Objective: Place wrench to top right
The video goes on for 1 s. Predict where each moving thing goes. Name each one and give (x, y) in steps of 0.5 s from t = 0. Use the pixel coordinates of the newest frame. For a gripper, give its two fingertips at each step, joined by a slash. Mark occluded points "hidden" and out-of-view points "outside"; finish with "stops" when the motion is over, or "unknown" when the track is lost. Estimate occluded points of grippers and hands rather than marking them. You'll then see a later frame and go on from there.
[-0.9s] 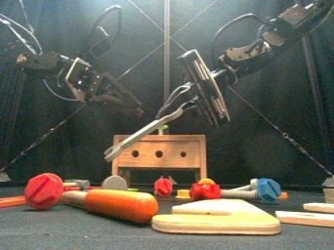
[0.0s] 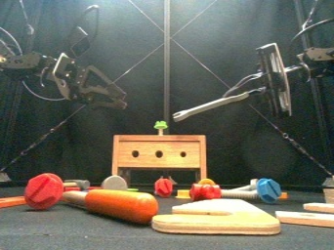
gray toy wrench: (210, 106) (238, 137) (263, 167)
right gripper: (223, 97)/(231, 99) (246, 127)/(253, 129) (269, 159)/(274, 161)

